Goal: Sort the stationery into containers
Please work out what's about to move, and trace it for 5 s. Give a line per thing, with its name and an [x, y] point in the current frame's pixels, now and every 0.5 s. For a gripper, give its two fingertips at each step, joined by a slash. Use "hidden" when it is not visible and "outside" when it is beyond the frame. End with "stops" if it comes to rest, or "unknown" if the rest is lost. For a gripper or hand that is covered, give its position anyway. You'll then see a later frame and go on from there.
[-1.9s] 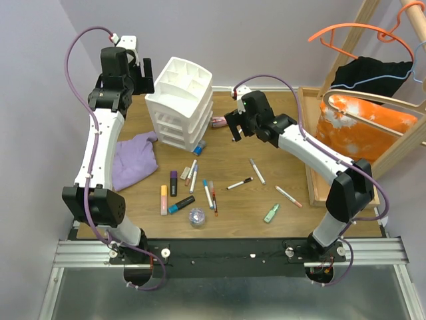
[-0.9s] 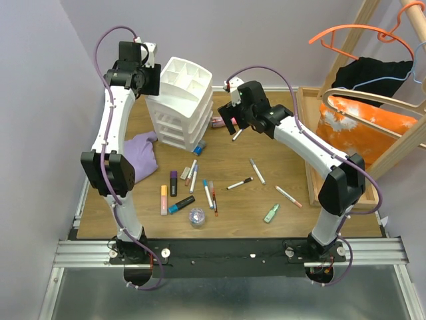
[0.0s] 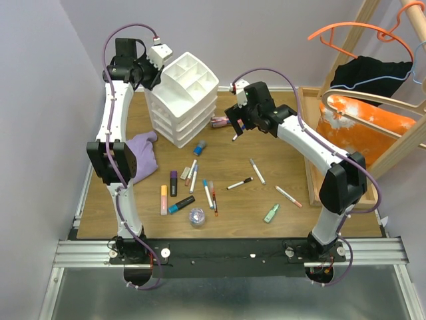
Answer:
white drawer organizer: [181, 99] [175, 95] [175, 95] [175, 95] [175, 95] [175, 95] [175, 93] [180, 93] stops
robot's left gripper: [157, 80]/[158, 81] [149, 62]/[157, 71] [129, 46]/[149, 57] [131, 105]/[150, 107] [127, 111]/[145, 111] [120, 114]/[139, 114] [124, 96]/[141, 94] [130, 89]/[145, 87] [133, 82]/[148, 79] [130, 83]/[146, 80] [115, 85]/[133, 81]
robot's right gripper: [236, 127]/[254, 115] [235, 126]/[252, 115] [218, 76]/[233, 66] [209, 75]/[222, 68] [202, 75]/[215, 69] [199, 76]/[206, 73] [207, 74]/[207, 74] [210, 77]/[210, 77] [205, 83]/[211, 81] [204, 86]/[211, 84] [220, 77]/[230, 78]

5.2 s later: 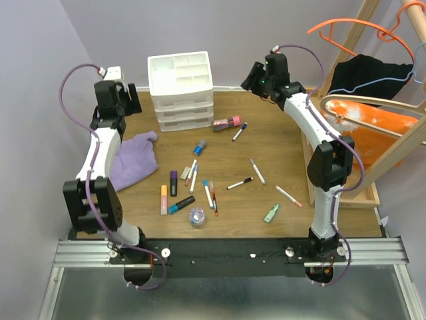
small clear round jar: [196, 217] [196, 217] [196, 217] [196, 217] [196, 217] [196, 217] [195, 213] [194, 176] [192, 132] [187, 118] [177, 112]
robot's left gripper: [120, 104]/[137, 102] [159, 146]/[174, 154] [153, 159]/[169, 167] [124, 160]/[144, 163] [106, 162]/[127, 160] [105, 162]/[127, 160] [108, 161]/[129, 159] [139, 150]/[151, 146] [161, 123]/[163, 115] [159, 116]/[161, 107] [161, 111]/[163, 102]
robot's right gripper: [242, 86]/[252, 91] [239, 123]/[254, 123] [227, 156]/[230, 138] [213, 201]/[205, 181] [209, 219]/[199, 200] [200, 226]/[189, 208] [197, 225]/[191, 213] [190, 149]/[194, 139] [189, 123]/[192, 123] [186, 106]/[191, 111] [175, 104]/[180, 111]

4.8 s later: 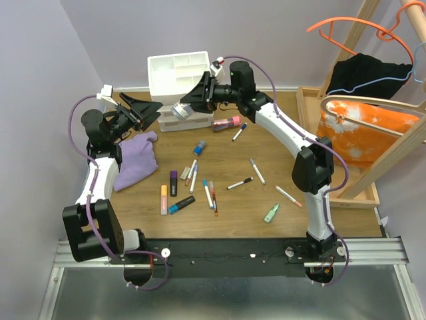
small clear round jar: [182, 111] [172, 112] [170, 112] [165, 115] [163, 116] [160, 114] [157, 117] [155, 117] [157, 115] [158, 122] [157, 121]
robot's left gripper: [159, 111]/[161, 102] [163, 112]/[165, 102] [164, 113]/[164, 103] [156, 119]/[154, 107] [155, 117]/[153, 105] [153, 120]/[150, 105] [153, 120]/[150, 106] [152, 122]/[149, 107] [151, 122]/[149, 111] [143, 116]/[142, 109] [145, 131]/[141, 114]
robot's right gripper: [181, 102]/[186, 109] [170, 102]/[176, 109] [168, 102]/[174, 109] [164, 105]/[170, 113] [161, 108]/[167, 116] [159, 106]/[164, 115] [154, 109]/[160, 119] [153, 108]/[158, 117] [154, 106]/[159, 116] [157, 114]/[162, 123] [156, 113]/[161, 122]

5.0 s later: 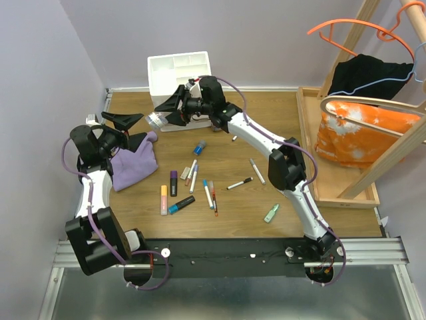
small clear round jar: [156, 121] [154, 122] [152, 122] [151, 123] [151, 122] [151, 122] [150, 120] [159, 83] [192, 60] hidden [162, 71]
robot's left gripper: [145, 131]/[142, 114] [151, 128]/[147, 112] [151, 125]/[147, 111] [151, 125]/[147, 111] [150, 127]/[145, 111] [149, 126]/[146, 114] [146, 123]/[143, 110] [140, 78]/[141, 70] [180, 42]/[192, 49] [168, 57]/[180, 64] [155, 58]/[168, 65]
robot's right gripper: [155, 112]/[161, 121] [152, 113]/[157, 122] [149, 114]/[155, 123] [149, 114]/[154, 123] [149, 114]/[155, 124] [148, 113]/[154, 123] [152, 113]/[160, 126] [192, 102]/[201, 112] [193, 108]/[203, 115] [205, 104]/[215, 111] [206, 103]/[216, 110]

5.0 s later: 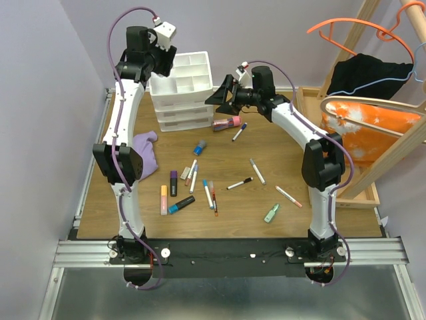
clear tube with pink cap: [227, 123] [227, 123] [227, 123] [227, 123] [227, 124] [229, 129] [237, 141] [257, 166] [276, 179] [273, 176] [268, 173]
white marker with dark blue cap: [239, 133] [239, 133] [239, 133] [239, 133] [239, 133] [242, 134] [247, 136] [258, 143] stops
white marker with grey cap: [258, 171] [258, 171] [258, 171] [258, 171] [258, 171] [258, 171] [259, 174] [264, 181] [276, 191] stops
robot's left gripper: [157, 58]/[170, 65] [157, 65]/[169, 70] [151, 52]/[170, 58] [125, 57]/[151, 61] [124, 103]/[148, 107] [123, 107]/[146, 111] [128, 121]/[150, 124] [202, 146]/[215, 163] [245, 161]/[260, 175] [257, 176]/[274, 184] [259, 172]/[273, 181]
robot's right gripper: [207, 103]/[216, 111] [206, 103]/[216, 111] [213, 102]/[222, 110] [229, 104]/[241, 113] [231, 93]/[240, 104] [220, 111]/[222, 113] [223, 128]/[226, 130] [228, 110]/[238, 115] [273, 148]/[289, 150] [280, 128]/[296, 129] [275, 125]/[289, 127]

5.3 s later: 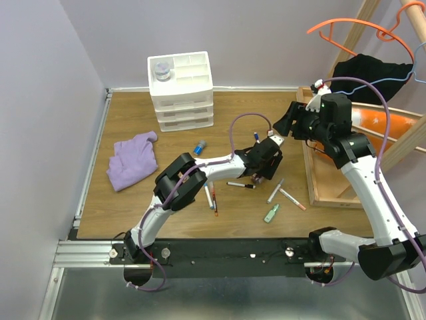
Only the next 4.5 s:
clear tube with pink cap: [264, 172] [251, 176] [235, 144] [202, 73] [176, 51] [167, 59] [162, 68] [160, 69] [159, 67] [160, 62]
robot's left gripper: [257, 166]/[270, 173] [250, 173]/[257, 177] [240, 140]/[245, 146] [202, 56]/[210, 62] [170, 33]/[178, 37] [168, 58]/[176, 60] [159, 64]/[167, 66] [159, 68]/[167, 70] [157, 61]/[165, 64] [158, 55]/[166, 58]
robot's right gripper: [275, 125]/[290, 127] [271, 128]/[285, 130] [262, 129]/[275, 128] [245, 133]/[256, 127] [239, 130]/[250, 123] [233, 126]/[243, 118] [227, 130]/[237, 122] [227, 132]/[237, 123] [227, 134]/[237, 125] [200, 73]/[215, 63]

